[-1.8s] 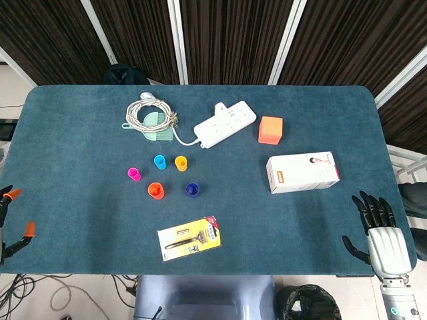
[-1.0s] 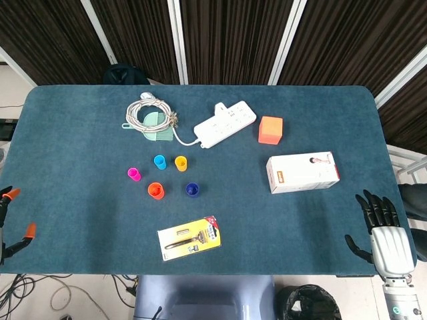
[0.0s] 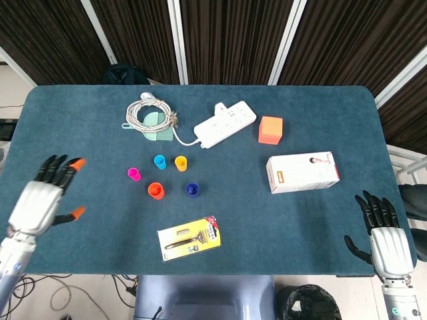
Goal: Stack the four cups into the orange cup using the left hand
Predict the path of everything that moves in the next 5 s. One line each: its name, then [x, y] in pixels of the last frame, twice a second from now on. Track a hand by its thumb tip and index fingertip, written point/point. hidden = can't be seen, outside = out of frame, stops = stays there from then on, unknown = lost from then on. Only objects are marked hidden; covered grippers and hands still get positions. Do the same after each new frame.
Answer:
dark blue cup: [192, 190] [192, 190] [192, 190] [192, 190] [192, 190] [192, 190] [192, 190] [192, 190] [193, 188] [177, 180] [162, 182]
left robot hand: [84, 209]/[85, 161] [143, 196]/[163, 153] [174, 201]/[197, 169] [177, 199]/[197, 172] [181, 198]/[199, 175] [187, 199]/[203, 179] [188, 199]/[203, 181] [187, 198]/[202, 181] [188, 195]/[203, 177] [171, 186]/[185, 169] [156, 188]/[169, 171]

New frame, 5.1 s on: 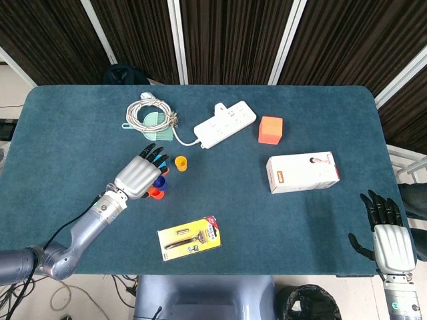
left robot hand: [153, 189]/[167, 173] [149, 190]/[162, 175] [149, 191]/[161, 177] [148, 193]/[162, 175] [148, 190]/[166, 165] [156, 177]/[173, 147] [169, 169]/[184, 142] [173, 169]/[186, 147] [176, 170]/[188, 151] [179, 170]/[189, 155] [179, 169]/[189, 157]
right robot hand: [350, 234]/[362, 195] [350, 234]/[362, 195] [349, 234]/[360, 195] [349, 235]/[360, 195] [350, 234]/[362, 195] [354, 232]/[366, 194] [360, 231]/[372, 192] [363, 230]/[375, 191] [364, 230]/[377, 191] [366, 229]/[380, 190] [367, 229]/[381, 190]

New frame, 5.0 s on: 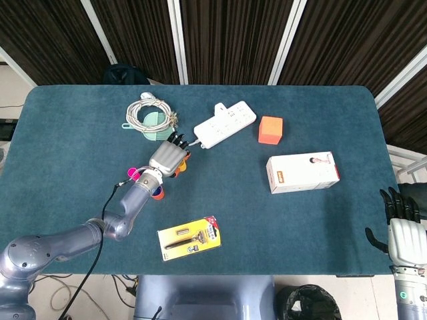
yellow cup: [181, 163] [183, 157] [156, 162] [145, 177] [153, 184] [154, 187] stops
left robot hand: [179, 169]/[189, 157] [181, 163]/[190, 149] [153, 168]/[164, 152] [141, 182]/[152, 168] [149, 189]/[161, 176] [150, 191]/[163, 177] [149, 192]/[167, 171] [150, 184]/[168, 159] [157, 172]/[171, 147] [159, 168]/[170, 147] [158, 168]/[167, 150]
right robot hand: [367, 229]/[381, 190] [367, 229]/[381, 190] [366, 229]/[380, 190] [367, 229]/[382, 190] [370, 228]/[386, 189] [372, 227]/[389, 189] [373, 227]/[390, 189] [373, 228]/[391, 189] [375, 228]/[391, 190] stops

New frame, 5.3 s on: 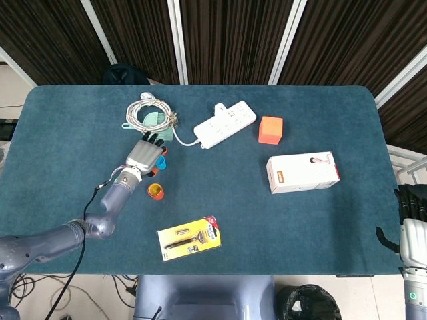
light blue cup: [160, 162] [161, 161] [163, 160] [164, 169] [160, 180] [156, 186] [155, 188] stops
left robot hand: [157, 169]/[166, 152] [158, 167]/[165, 153] [159, 165]/[168, 151] [160, 173]/[170, 159] [155, 185]/[167, 171] [151, 190]/[163, 177] [148, 192]/[162, 174] [145, 190]/[161, 167] [133, 183]/[146, 160] [124, 177]/[132, 156] [130, 179]/[137, 161]

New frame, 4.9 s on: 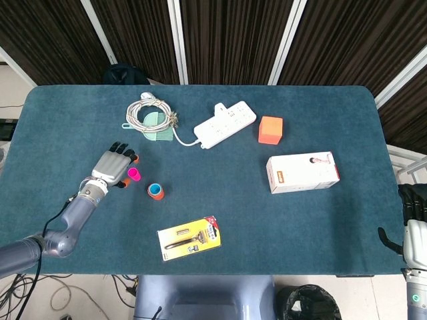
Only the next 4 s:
pink cup: [134, 174] [134, 174] [135, 173] [150, 177] [155, 185] [153, 186] [153, 187] stops
left robot hand: [129, 179]/[137, 159] [131, 179]/[137, 166] [131, 177]/[138, 165] [147, 182]/[156, 168] [151, 189]/[161, 176] [149, 191]/[158, 178] [148, 192]/[159, 177] [146, 191]/[161, 166] [118, 189]/[128, 152]

